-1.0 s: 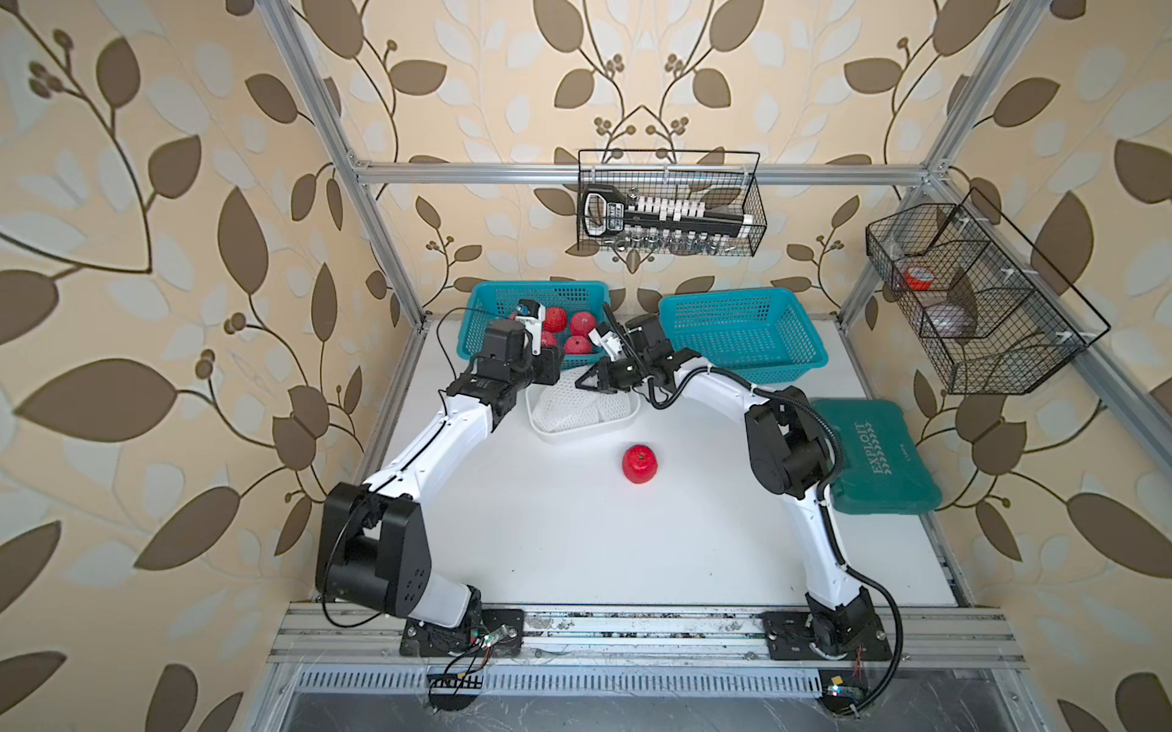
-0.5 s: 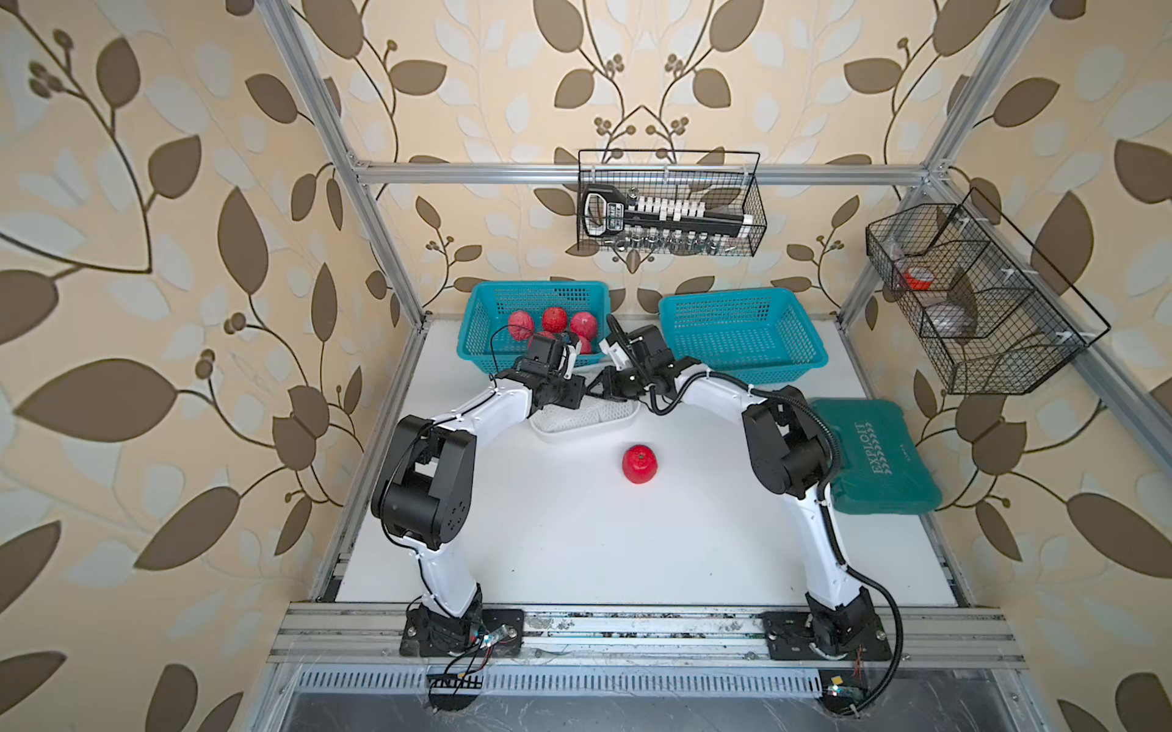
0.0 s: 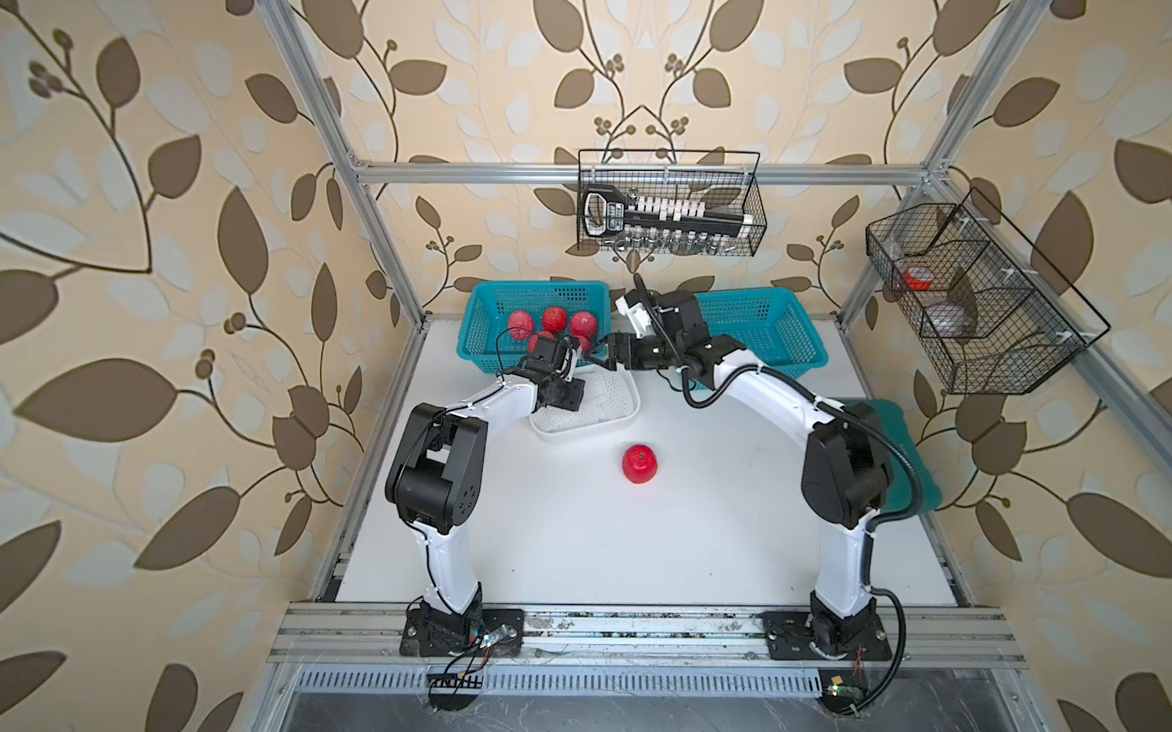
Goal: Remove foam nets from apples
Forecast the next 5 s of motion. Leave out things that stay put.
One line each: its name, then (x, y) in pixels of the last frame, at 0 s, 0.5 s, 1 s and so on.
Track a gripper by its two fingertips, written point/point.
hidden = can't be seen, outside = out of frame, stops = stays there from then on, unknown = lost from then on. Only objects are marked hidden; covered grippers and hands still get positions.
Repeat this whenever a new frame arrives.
bare red apple: (639, 463) (639, 463) (639, 463) (639, 463) (639, 463) (639, 463) (639, 467) hidden (623, 386) hidden hidden
robot's left gripper: (564, 391)/(583, 396) (568, 392)/(587, 397) (572, 395)/(592, 401) (569, 395)/(592, 401) (571, 384)/(607, 399) (605, 401)/(637, 420) (635, 440)/(667, 464) (632, 458)/(655, 476) (622, 409)/(646, 425) (526, 322)/(554, 327) (496, 338)/(521, 339)
robot's right gripper: (586, 354)/(613, 355) (616, 383)/(640, 375) (650, 430)/(678, 414) (656, 429)/(686, 413) (665, 430)/(697, 413) (677, 434)/(711, 413) (677, 455)/(710, 432) (676, 454)/(710, 430) (669, 465)/(698, 431) (641, 448)/(665, 412) (625, 470)/(644, 433)

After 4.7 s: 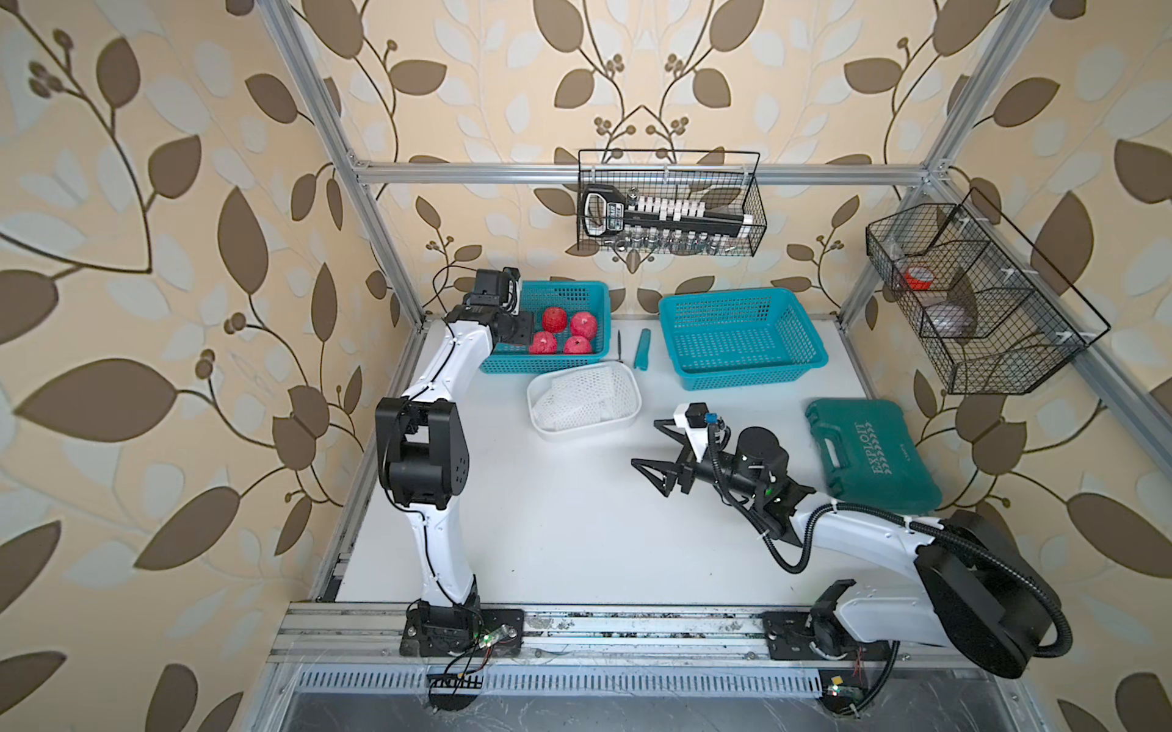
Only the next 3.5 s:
robot's left gripper: (505, 326)/(532, 329) (497, 332)/(522, 334) (494, 331)/(528, 334) (489, 340)/(529, 341) (482, 409)/(529, 405) (472, 434)/(517, 433) (470, 428)/(516, 425) (475, 436)/(519, 436)
robot's right gripper: (633, 461)/(654, 425) (624, 469)/(642, 433) (623, 469)/(641, 431) (629, 434)/(656, 397) (704, 377)/(755, 365) (760, 404)/(812, 410) (777, 410)/(828, 420) (766, 421)/(817, 426)

